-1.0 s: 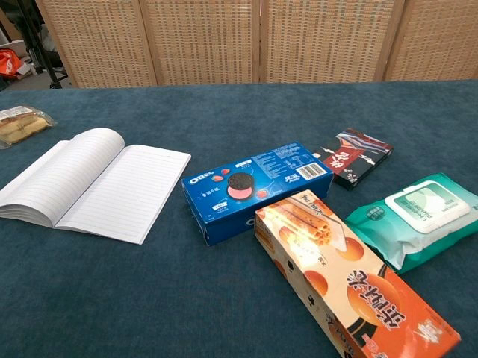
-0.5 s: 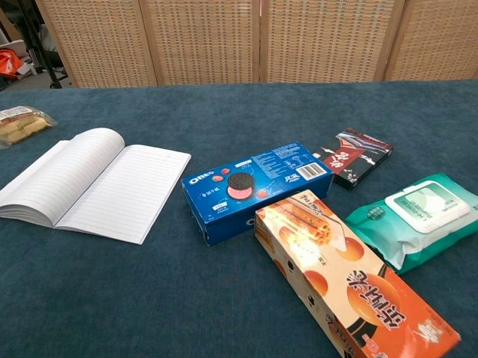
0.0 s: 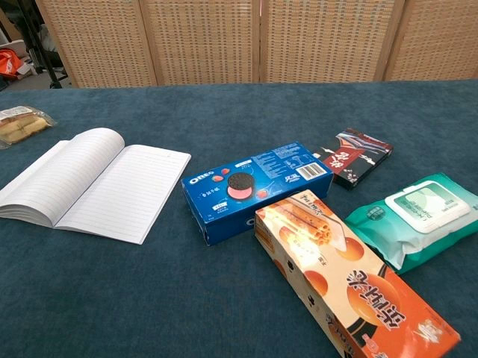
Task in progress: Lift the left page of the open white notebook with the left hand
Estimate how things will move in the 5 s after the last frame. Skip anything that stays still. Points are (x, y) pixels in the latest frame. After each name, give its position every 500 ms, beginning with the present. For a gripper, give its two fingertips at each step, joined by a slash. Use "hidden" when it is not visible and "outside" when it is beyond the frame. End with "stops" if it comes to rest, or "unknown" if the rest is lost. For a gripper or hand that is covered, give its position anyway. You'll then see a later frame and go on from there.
white lined notebook: (93, 186) (93, 186) (93, 186) (93, 186) (93, 186) (93, 186) (93, 186) (96, 181) (104, 171) (110, 158) (138, 171)
robot gripper: outside outside (28, 139)/(0, 211) (35, 140)/(0, 213) (40, 142)/(2, 215) (44, 142)/(6, 216) (47, 143)/(10, 217) (51, 137)/(16, 210) (57, 118)/(26, 191) (61, 80)/(39, 165) (56, 63)/(39, 158)

